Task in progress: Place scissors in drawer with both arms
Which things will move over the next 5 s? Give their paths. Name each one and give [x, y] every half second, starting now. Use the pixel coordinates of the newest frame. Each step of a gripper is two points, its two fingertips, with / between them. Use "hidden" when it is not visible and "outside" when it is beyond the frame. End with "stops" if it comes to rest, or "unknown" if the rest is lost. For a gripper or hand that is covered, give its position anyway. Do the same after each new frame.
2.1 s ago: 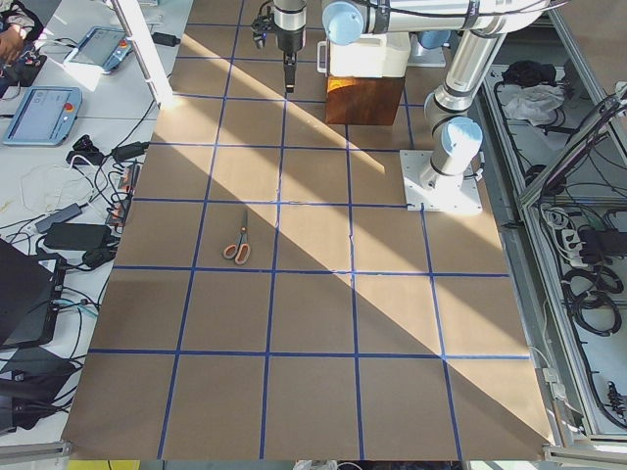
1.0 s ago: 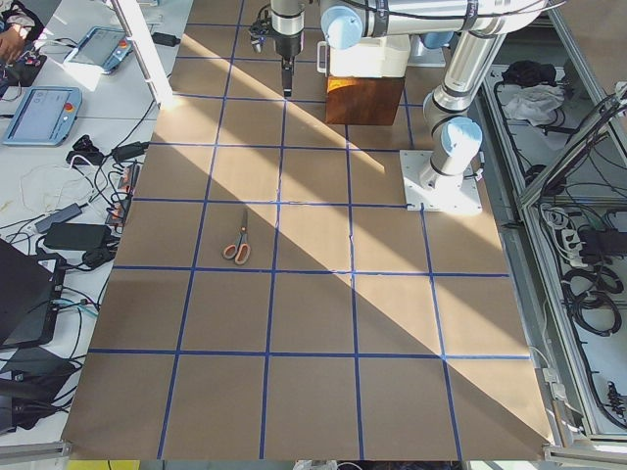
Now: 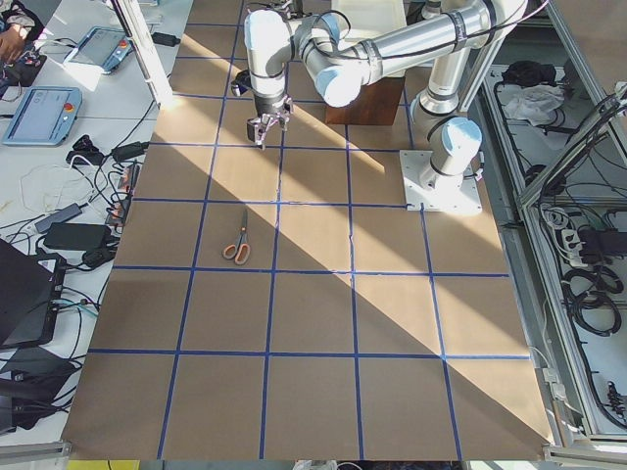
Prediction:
orange-handled scissors: [239, 242] [239, 242] [239, 242] [239, 242] [239, 242] [239, 242] [239, 242] [240, 244] [238, 245] [238, 234] [238, 219]
wooden drawer with white handle: [347, 63] [347, 63] [347, 63] [347, 63] [347, 63] [347, 63] [346, 63] [345, 63] [341, 63] [337, 63] [332, 63]
robot's left gripper: [263, 148]/[283, 130] [251, 176]/[277, 163] [241, 201]/[270, 193] [236, 220]/[265, 214] [232, 230]/[261, 227] [230, 236]/[256, 234] [232, 239]/[257, 238] [237, 240]/[251, 240] [237, 240]/[248, 240] [232, 231]/[242, 231] [235, 216]/[245, 217]
robot's right gripper: [308, 45]/[288, 41] [314, 46]/[292, 48] [319, 47]/[297, 54] [320, 53]/[299, 60] [320, 55]/[299, 63] [321, 56]/[300, 64] [321, 58]/[299, 66] [319, 59]/[298, 66] [315, 60]/[293, 67] [311, 61]/[290, 68] [309, 62]/[287, 68]

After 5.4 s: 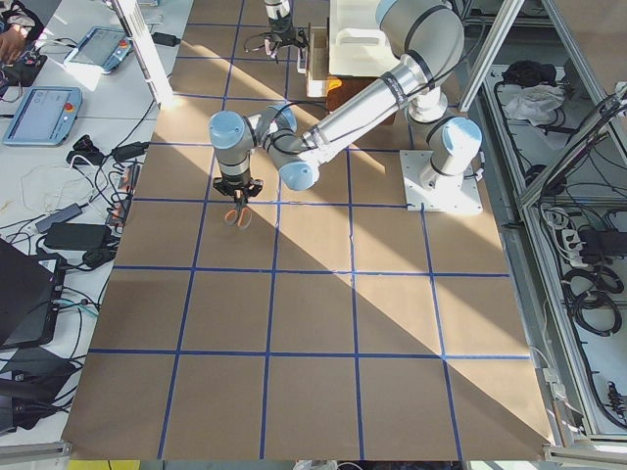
orange-handled scissors: [239, 207] [243, 200] [243, 198] [244, 197] [244, 196] [244, 196] [244, 195] [244, 193] [245, 182] [248, 161] [262, 125]
wooden drawer with white handle: [328, 63] [323, 63] [317, 63] [312, 63] [308, 63] [305, 63] stops
robot's left gripper: [238, 202]/[247, 202] [242, 192]/[251, 193] [243, 191]/[252, 192] [243, 191]/[253, 191] [243, 190]/[253, 190] [243, 189]/[252, 189] [243, 189]/[253, 189] [243, 188]/[252, 188] [243, 183]/[253, 183] [246, 155]/[255, 155] [254, 115]/[263, 115]
robot's right gripper: [302, 61]/[280, 66] [296, 63]/[274, 67] [290, 64]/[268, 69] [284, 63]/[263, 67] [279, 62]/[257, 65] [277, 63]/[255, 66] [275, 64]/[253, 67] [274, 61]/[252, 64] [280, 47]/[257, 51] [290, 8]/[267, 10] outside

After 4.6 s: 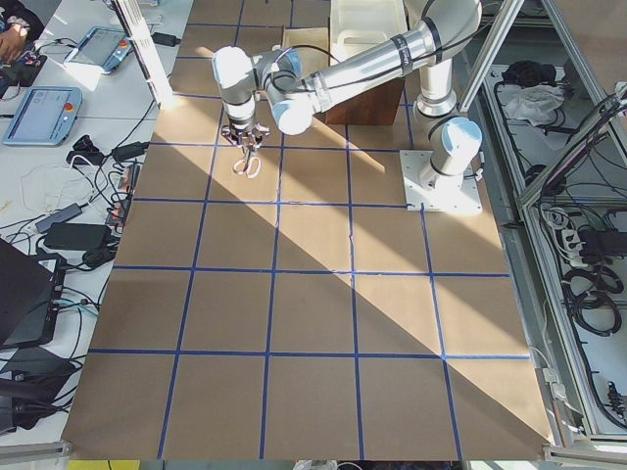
orange-handled scissors: [248, 158] [264, 120] [280, 82] [295, 62] [303, 62] [303, 65] [304, 69] stops
robot's left gripper: [247, 150]/[256, 150] [256, 109]/[265, 109] [276, 71]/[285, 71] [293, 60]/[301, 60] [301, 59]/[309, 59] [301, 61]/[309, 61] [302, 66]/[309, 65] [302, 65]/[313, 64] [299, 54]/[316, 52] [292, 40]/[309, 30] [285, 59]/[292, 40]
robot's right gripper: [292, 3]/[269, 5] outside outside outside outside stops

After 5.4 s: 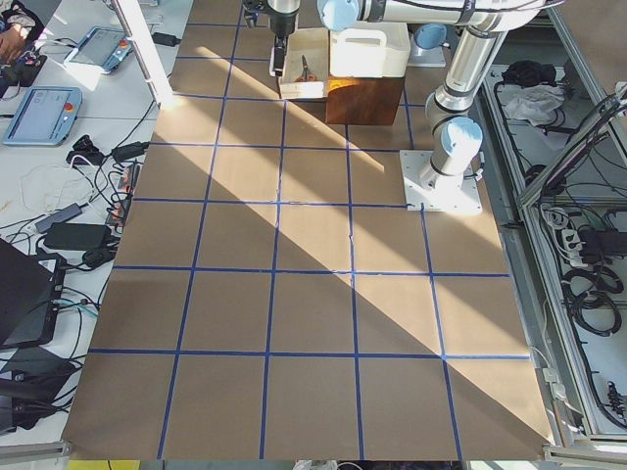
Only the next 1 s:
robot's left gripper: [279, 75]/[282, 54] [280, 91]/[280, 70] [284, 91]/[284, 71]

